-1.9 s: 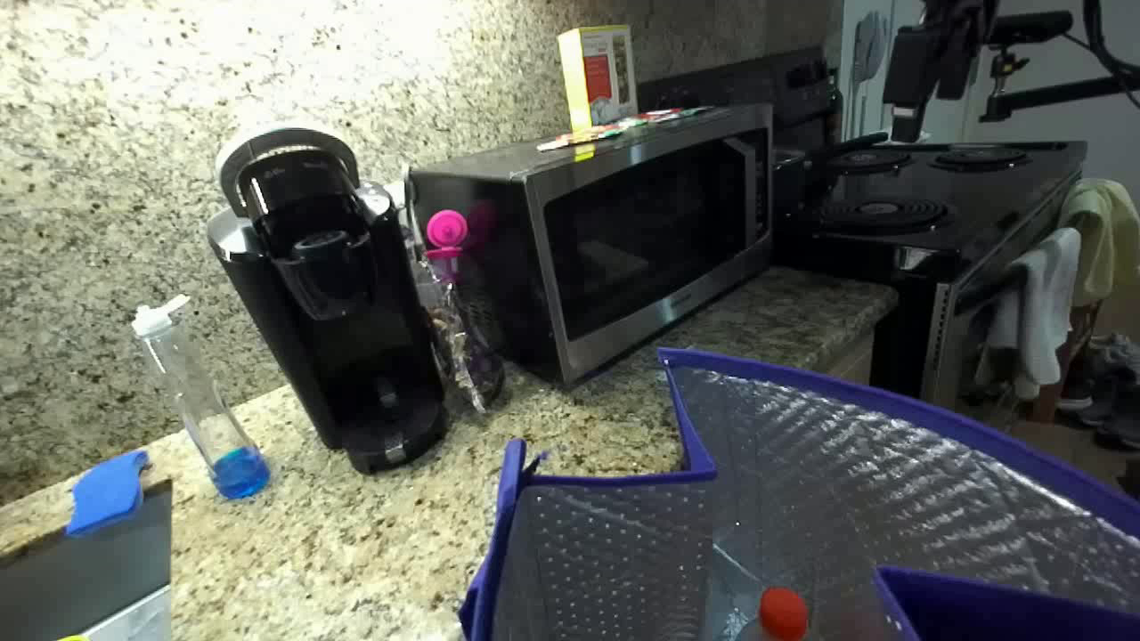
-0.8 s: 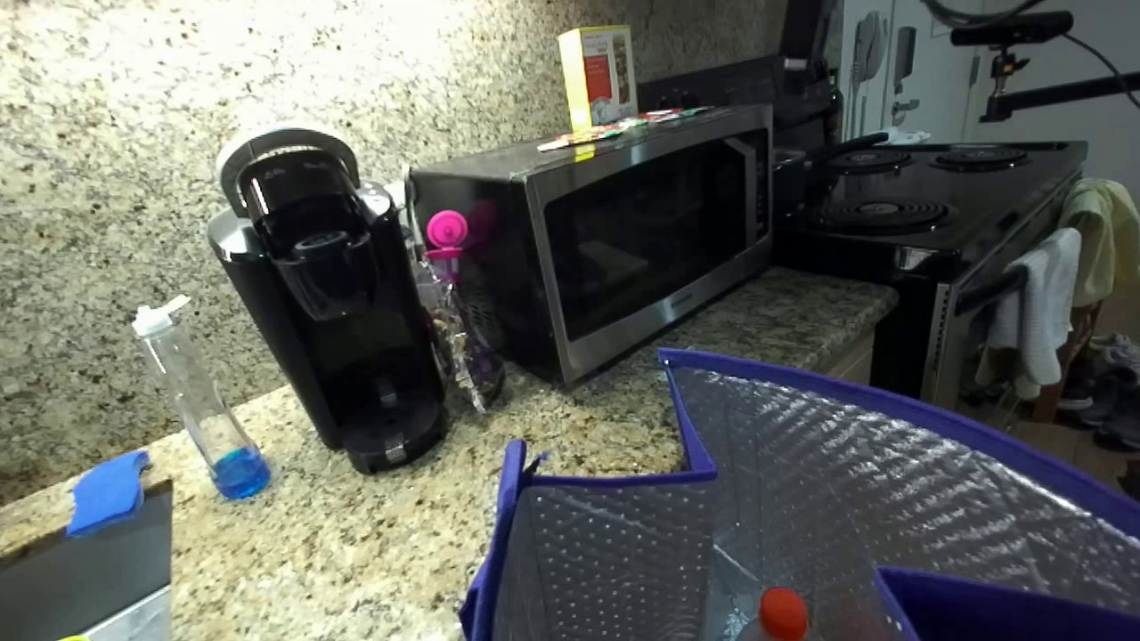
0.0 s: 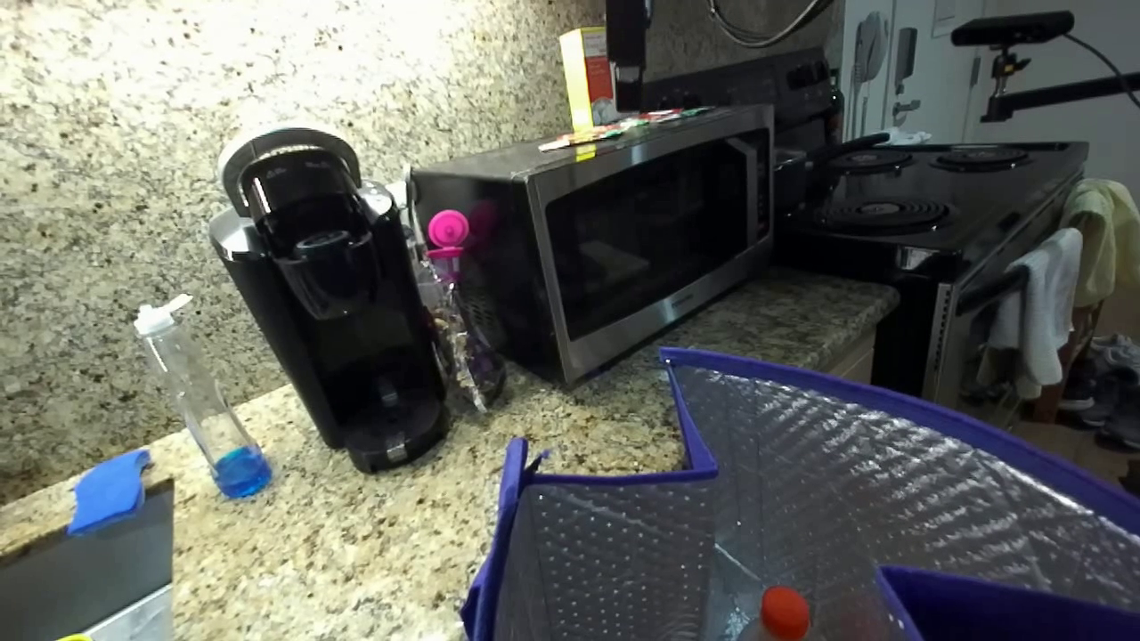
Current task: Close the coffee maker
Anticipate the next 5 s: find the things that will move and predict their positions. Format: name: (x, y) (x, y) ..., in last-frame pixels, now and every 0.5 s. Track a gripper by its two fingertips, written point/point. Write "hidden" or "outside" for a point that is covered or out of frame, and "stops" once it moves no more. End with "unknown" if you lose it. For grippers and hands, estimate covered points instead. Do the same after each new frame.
gripper: (637, 73)/(632, 110) (654, 111)/(636, 138) (593, 111)/(601, 146) (494, 96)/(519, 137) (490, 98)/(517, 139) (474, 44)/(524, 74) (394, 59)/(463, 87) (272, 61)/(356, 107) (220, 105)/(314, 151) (262, 115)/(351, 154) (294, 120)/(367, 156)

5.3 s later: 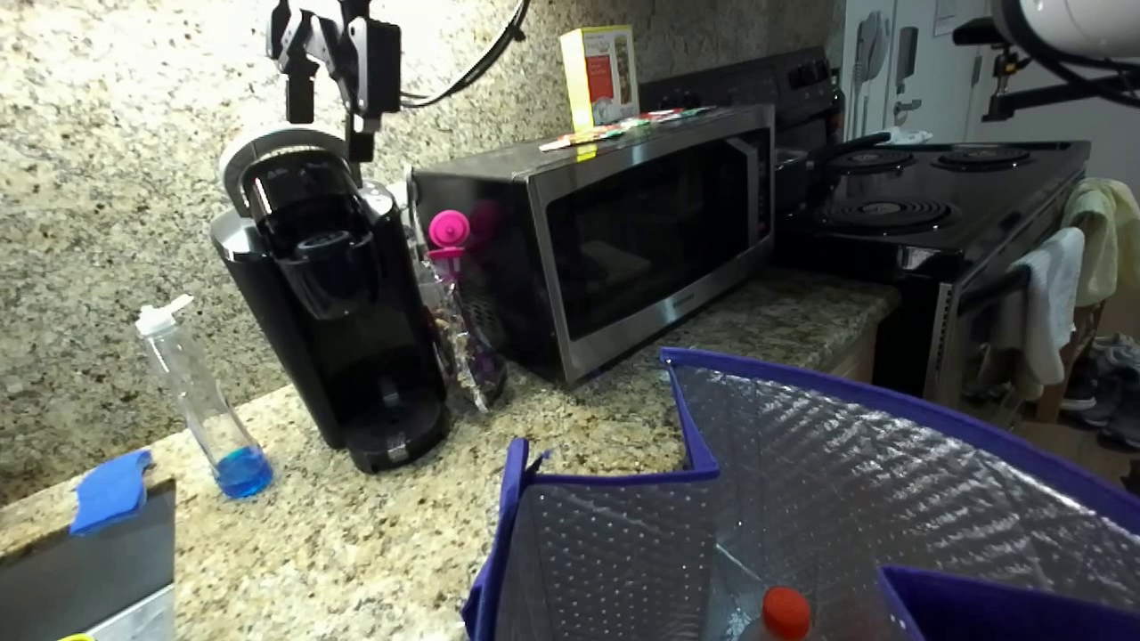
black and silver coffee maker lid: (290, 174) (290, 174) (290, 174) (290, 174) (290, 174) (290, 174) (290, 174) (291, 177) (294, 184) (300, 194) (306, 204)
gripper: (304, 126)/(357, 161) (300, 110)/(326, 159) (326, 139)/(359, 191) (323, 124)/(358, 179) (304, 95)/(346, 156) (309, 101)/(359, 157) (273, 117)/(335, 172) (283, 137)/(345, 187) (286, 149)/(349, 196) (307, 188)/(366, 228) (393, 263)/(449, 279)

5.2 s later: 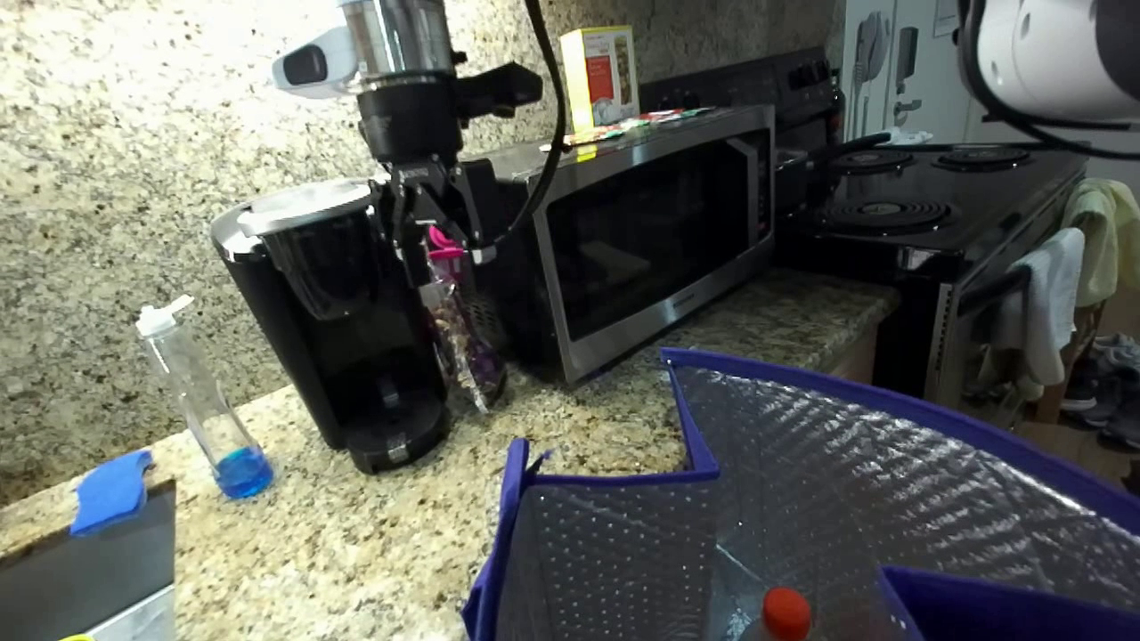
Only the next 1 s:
gripper: (425, 286)/(483, 292) (440, 254)/(492, 257) (471, 168)/(498, 160)

